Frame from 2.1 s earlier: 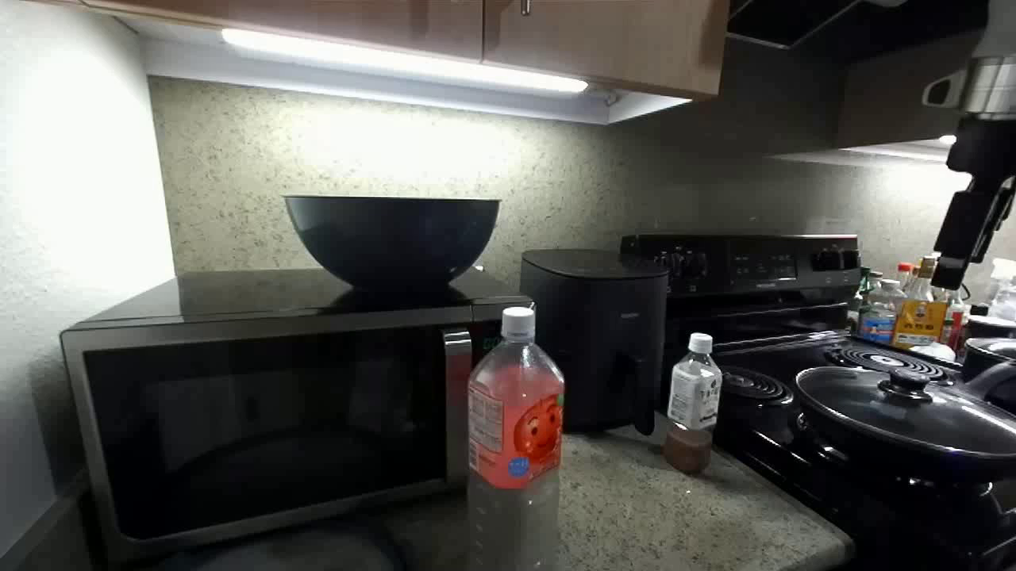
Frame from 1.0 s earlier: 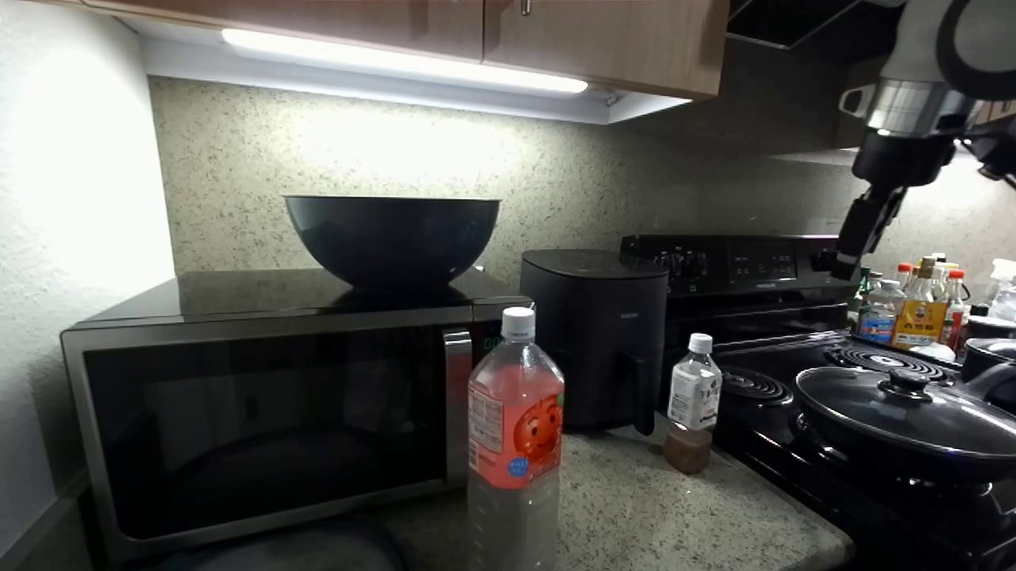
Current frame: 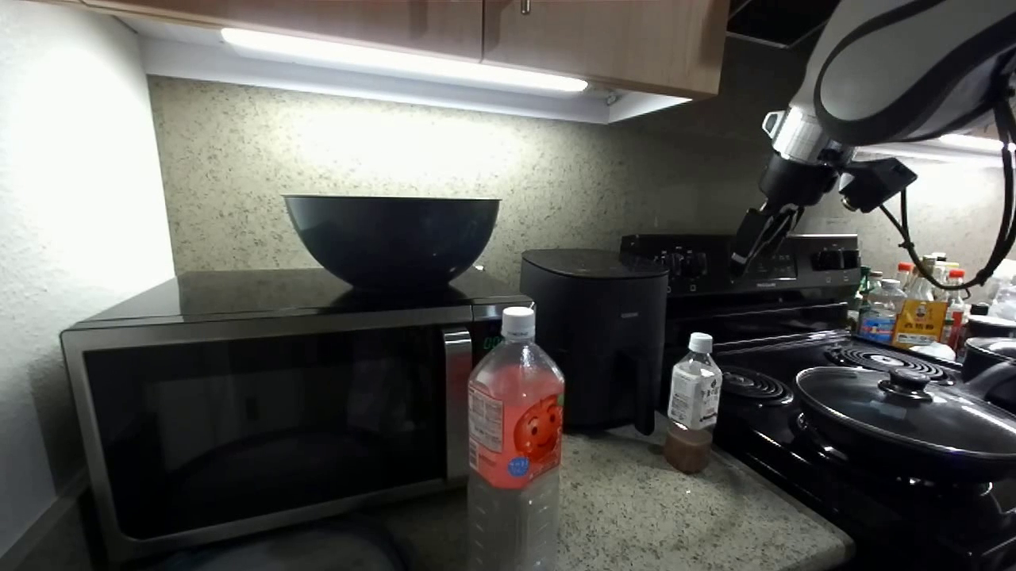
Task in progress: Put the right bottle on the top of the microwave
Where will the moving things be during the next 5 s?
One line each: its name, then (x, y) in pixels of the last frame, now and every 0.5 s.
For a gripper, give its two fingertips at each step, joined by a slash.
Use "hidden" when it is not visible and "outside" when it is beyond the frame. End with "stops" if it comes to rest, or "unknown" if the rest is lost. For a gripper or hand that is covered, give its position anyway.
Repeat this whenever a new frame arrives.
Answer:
small bottle with brown liquid and white label: (692, 404) (692, 404) (692, 404) (692, 404) (692, 404) (692, 404) (692, 404) (696, 404) (698, 403) (686, 369) (668, 292)
gripper: (765, 257)/(736, 274) (757, 291)/(726, 305) (724, 303)/(693, 311) (710, 330)/(679, 335) (720, 339)/(687, 343) (713, 336)/(681, 340) (720, 341)/(687, 344) (720, 354)/(697, 355) (718, 356)/(704, 356) (704, 332)/(691, 334) (682, 245)/(670, 249)

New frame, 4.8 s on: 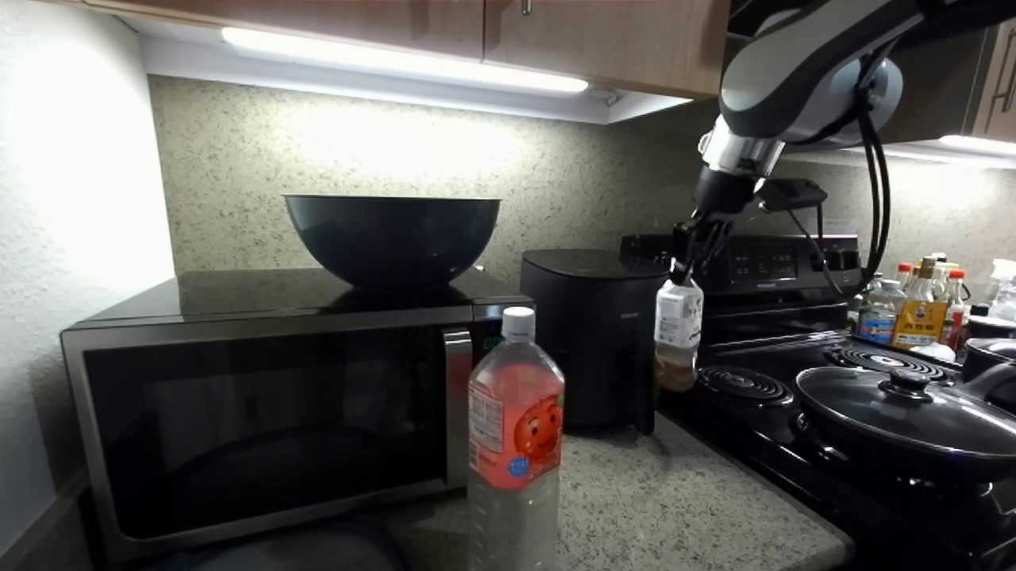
small bottle with brown liquid and white label: (678, 325) (654, 248) (659, 233) (631, 224) (602, 315) (608, 373) (613, 431) stops
gripper: (690, 280)/(678, 283) (668, 195)/(657, 200) (669, 184)/(657, 190) (643, 146)/(631, 153) (621, 120)/(608, 127) (610, 126)/(597, 132) (614, 151)/(593, 161) (637, 227)/(607, 244) (634, 241)/(604, 257) (638, 267)/(601, 279) (656, 273)/(618, 286)

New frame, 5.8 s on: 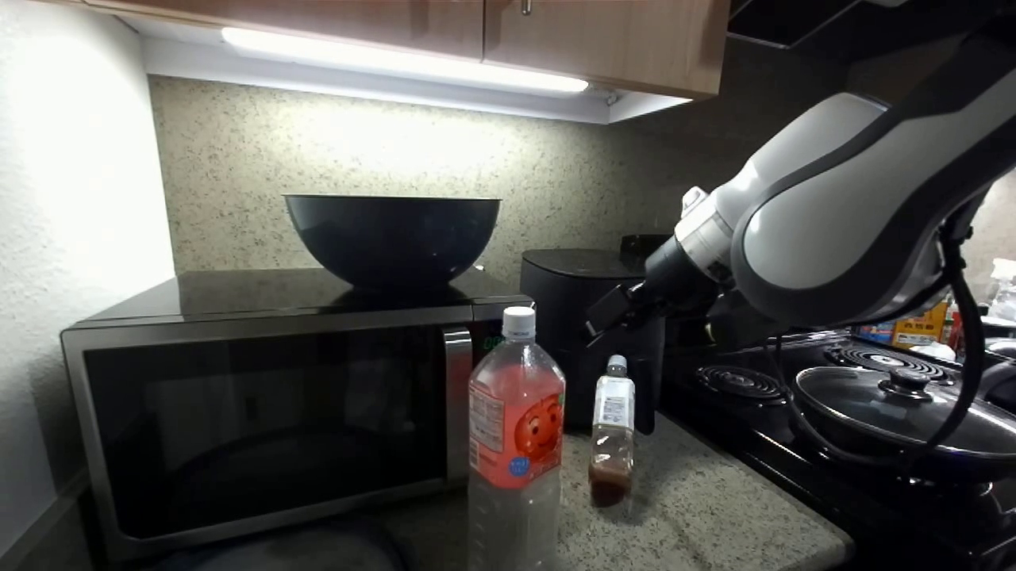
small bottle with brown liquid and white label: (613, 431) (613, 431) (613, 431) (613, 431) (613, 431) (613, 431) (613, 432) (613, 435) (612, 439) (608, 447) (603, 459)
gripper: (624, 329)/(583, 339) (642, 351)/(594, 348) (658, 381)/(607, 371) (667, 384)/(616, 375) (659, 378)/(608, 370) (649, 377)/(599, 369) (654, 393)/(603, 384) (653, 410)/(602, 402) (627, 404)/(577, 394) (637, 418)/(587, 408) (650, 432)/(598, 420)

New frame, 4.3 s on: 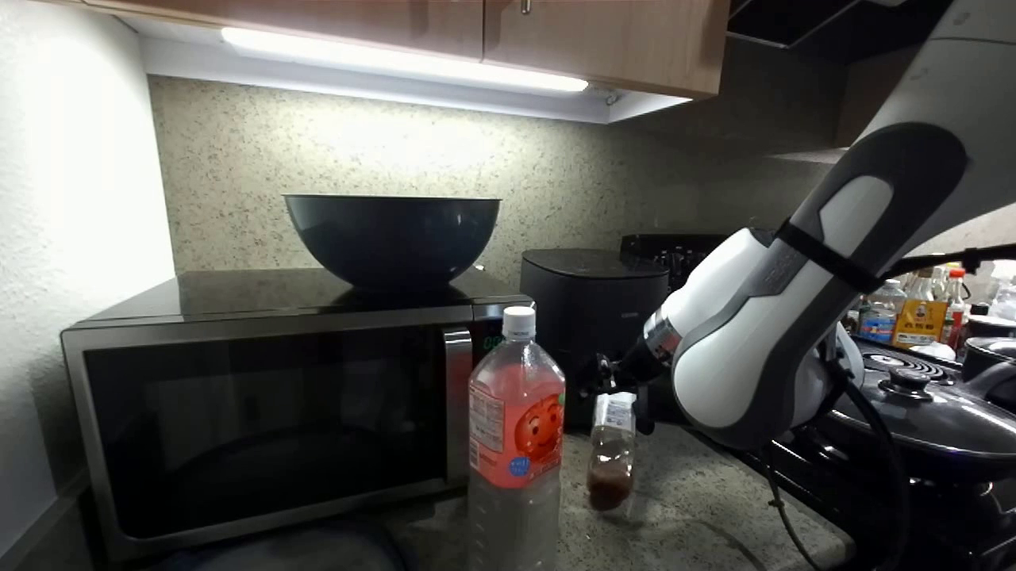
small bottle with brown liquid and white label: (611, 441) (605, 454) (603, 461) (602, 464) (608, 467) (626, 472) (624, 455) (607, 401) (591, 351) (582, 322) (553, 209)
gripper: (631, 411)/(581, 401) (643, 423)/(593, 413) (642, 447)/(589, 431) (626, 456)/(575, 437) (634, 461)/(583, 441) (639, 469)/(601, 455) (632, 462)/(603, 454) (602, 413)/(574, 412) (587, 330)/(560, 332) (584, 322)/(557, 324) (559, 201)/(530, 201)

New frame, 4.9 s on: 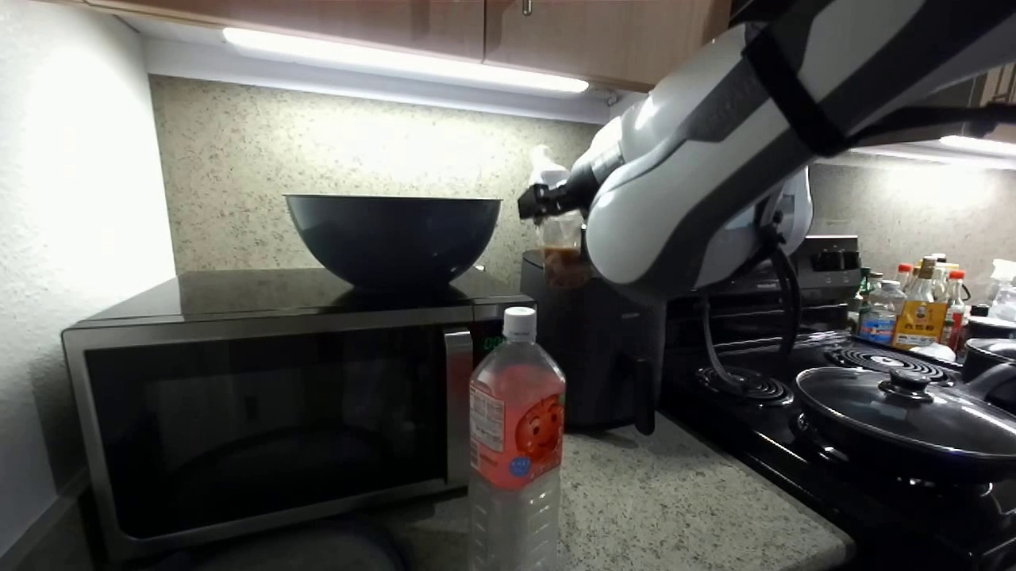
small bottle with brown liquid and white label: (556, 219) (539, 143) (507, 175) (468, 184) (426, 172) (399, 162) (389, 151) (381, 142) (407, 155) (423, 170) (405, 189)
large dark bowl: (392, 241) (392, 241) (374, 240) (341, 238) (299, 235) (271, 233) (259, 232) (248, 232) stops
gripper: (562, 218)/(534, 218) (547, 140)/(516, 138) (523, 175)/(493, 176) (462, 189)/(433, 189) (426, 182)/(398, 181) (392, 169)/(364, 171) (395, 181)/(368, 185) (385, 139)/(355, 149) (411, 147)/(383, 154) (431, 157)/(403, 160) (414, 187)/(385, 186)

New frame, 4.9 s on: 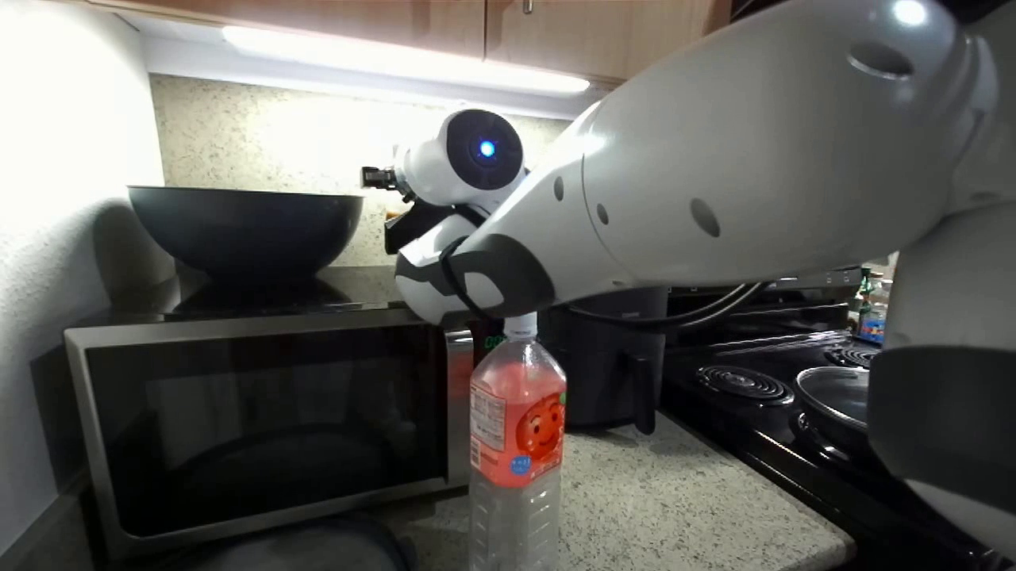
small bottle with brown liquid and white label: (406, 187) (402, 194) (399, 201) (400, 209) (400, 209) (400, 210) (405, 214) (410, 219) (406, 222) (382, 220) (389, 215)
large dark bowl: (248, 232) (248, 232) (248, 232) (248, 232) (248, 232) (248, 232) (248, 232) (251, 229) (246, 231) (205, 228) (215, 219)
gripper: (416, 183)/(387, 182) (412, 185)/(384, 183) (416, 191)/(378, 188) (428, 185)/(375, 179) (428, 186)/(375, 180) (428, 186)/(375, 180) (453, 184)/(397, 181) (464, 181)/(406, 180) (462, 192)/(400, 192) (471, 185)/(410, 186) (511, 119)/(451, 125)

